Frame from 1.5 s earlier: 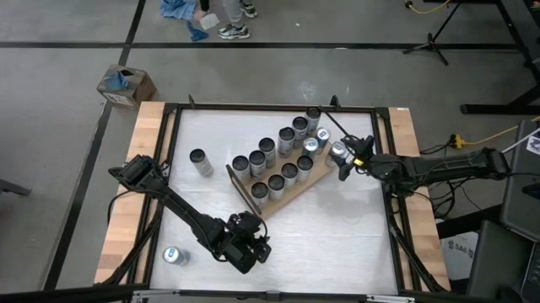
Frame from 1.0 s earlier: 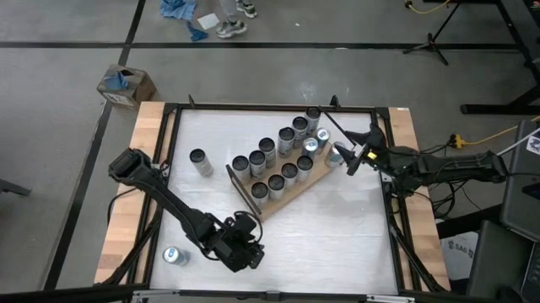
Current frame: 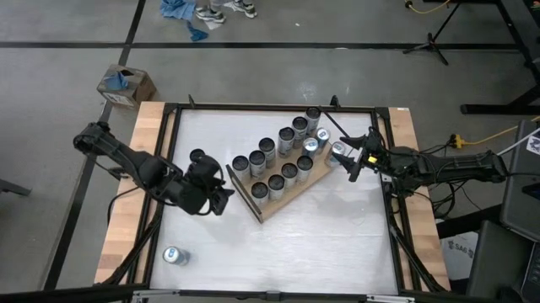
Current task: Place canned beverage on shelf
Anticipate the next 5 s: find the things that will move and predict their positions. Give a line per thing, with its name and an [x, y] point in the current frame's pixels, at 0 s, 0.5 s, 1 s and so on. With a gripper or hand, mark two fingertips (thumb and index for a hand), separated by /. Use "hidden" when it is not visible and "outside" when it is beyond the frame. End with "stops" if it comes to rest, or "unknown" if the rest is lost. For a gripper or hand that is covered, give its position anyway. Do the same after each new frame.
hand on the right: outside outside outside outside outside [194, 30]/[201, 35] [183, 19]/[189, 23] outside outside outside outside
robot's left gripper: [227, 184]/[235, 192] [215, 166]/[229, 180] [193, 150]/[214, 161] [184, 154]/[206, 163] [188, 154]/[209, 163] [188, 156]/[209, 164] [195, 154]/[215, 162] [197, 156]/[213, 162] [199, 157]/[212, 161] [200, 158]/[212, 163] [205, 168]/[217, 173]

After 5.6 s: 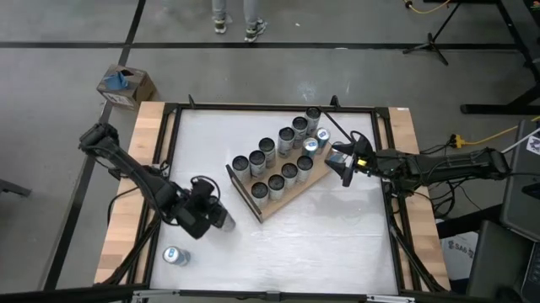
white can with black lid: [223, 218] [235, 229] [259, 249] [290, 255] [304, 232] [301, 221] hidden hidden hidden hidden hidden
robot's left gripper: [214, 204]/[225, 210] [225, 213]/[236, 219] [250, 230]/[260, 239] [282, 238]/[292, 250] [299, 216]/[306, 230] [301, 204]/[308, 218] [301, 208]/[307, 221] stops

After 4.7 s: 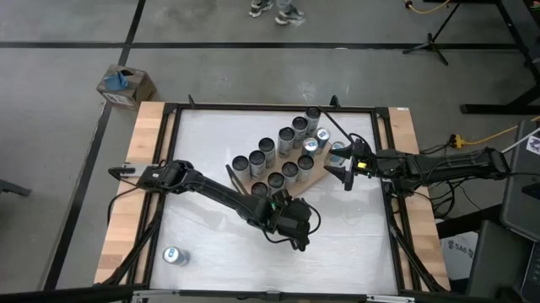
robot's left gripper: [300, 208]/[307, 225] [301, 205]/[309, 222] [301, 198]/[308, 216] [257, 205]/[265, 222] [239, 209]/[248, 226] [238, 208]/[247, 225] [237, 211]/[245, 228] [233, 220]/[240, 239] [231, 224]/[238, 243] stops
robot's right gripper: [324, 166]/[329, 152] [324, 166]/[329, 152] [324, 171]/[327, 156] [324, 171]/[327, 157] [326, 185]/[325, 170] [331, 200]/[330, 183] [311, 222]/[319, 203] [293, 235]/[307, 217] [286, 228]/[301, 212] [285, 223]/[300, 208] [290, 213]/[306, 197]

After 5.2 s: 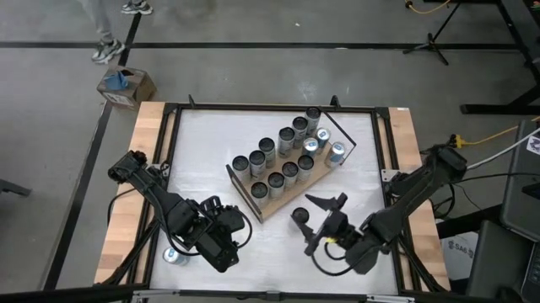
robot's right gripper: [292, 213]/[306, 195] [300, 217]/[310, 203] [301, 216]/[312, 203] [301, 218]/[312, 205] [298, 221]/[310, 211] [294, 219]/[306, 209] [292, 218]/[305, 208] stops

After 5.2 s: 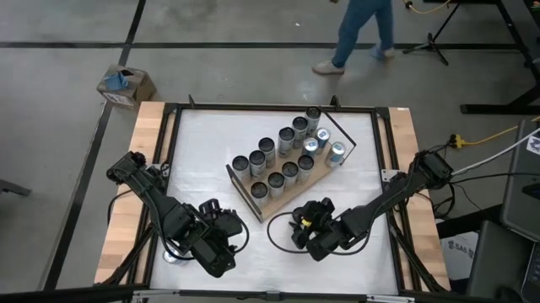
white can with black lid: [299, 220] [299, 220] [298, 221] [298, 232] [297, 242] [298, 246] stops
robot's left gripper: [230, 226]/[236, 246] [230, 226]/[236, 246] [233, 223]/[239, 242] [256, 224]/[260, 246] [268, 234]/[273, 254] [280, 238]/[286, 257] stops
robot's right gripper: [289, 221]/[302, 209] [290, 225]/[302, 212] [292, 227]/[299, 215] [294, 251]/[294, 235] [295, 259]/[292, 242] [295, 259]/[291, 240] [295, 259]/[292, 239] [296, 258]/[293, 239] [305, 252]/[301, 233] [317, 253]/[316, 234] [311, 256]/[314, 238]

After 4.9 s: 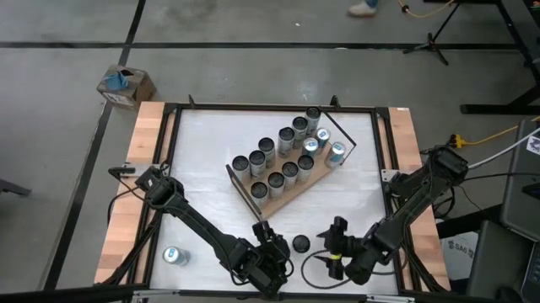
robot's left gripper: [283, 236]/[289, 255] [283, 236]/[289, 255] [284, 235]/[290, 253] [287, 230]/[294, 247] [288, 230]/[295, 247] [288, 230]/[295, 248] [283, 227]/[290, 245] [282, 225]/[289, 242] [283, 226]/[290, 244] [286, 226]/[293, 243] [288, 224]/[295, 241]
robot's right gripper: [314, 255]/[317, 236] [308, 253]/[311, 234] [306, 254]/[308, 236] [305, 254]/[307, 235] [298, 252]/[301, 234] [298, 256]/[299, 237] [298, 258]/[299, 239] [298, 259]/[299, 240] [298, 263]/[298, 244] [297, 262]/[298, 243] [296, 258]/[297, 238]

